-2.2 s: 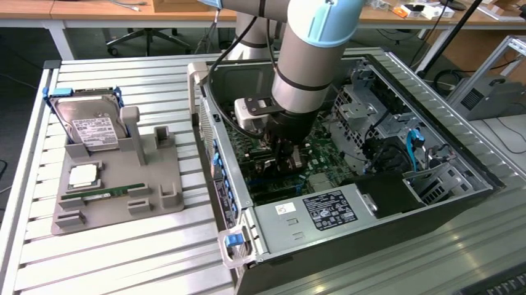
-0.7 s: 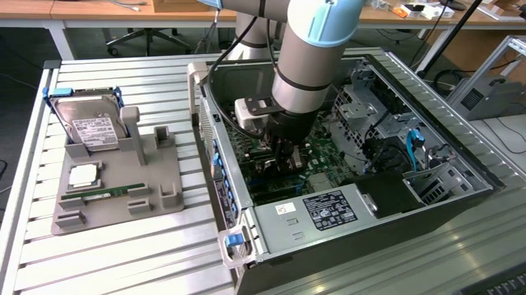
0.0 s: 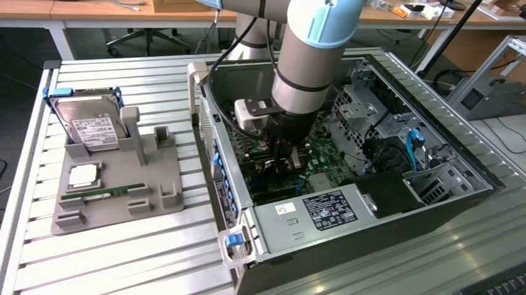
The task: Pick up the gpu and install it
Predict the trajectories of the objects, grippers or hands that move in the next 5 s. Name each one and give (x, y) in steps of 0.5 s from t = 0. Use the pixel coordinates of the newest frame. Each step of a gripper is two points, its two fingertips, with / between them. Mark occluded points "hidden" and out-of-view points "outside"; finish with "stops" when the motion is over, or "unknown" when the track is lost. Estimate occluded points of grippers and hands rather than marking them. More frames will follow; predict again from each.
gripper: (273, 164)/(276, 172) (272, 161)/(277, 174) (272, 160)/(278, 173) (274, 154)/(280, 167) (276, 148)/(282, 161) (279, 138)/(285, 152) (280, 133)/(286, 147) (280, 133)/(286, 147) (280, 133)/(286, 147) (281, 135)/(286, 145) (283, 140)/(283, 140)

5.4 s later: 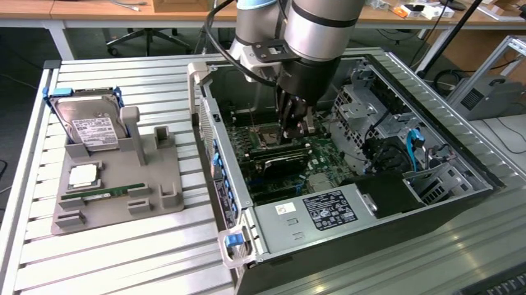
gripper: (283, 140)/(283, 140) (282, 143)/(282, 143) (281, 146)/(281, 146) (280, 148)/(280, 148) (277, 148)/(277, 148) (275, 150)/(275, 150) (272, 151)/(273, 151) (271, 152)/(271, 153) stops

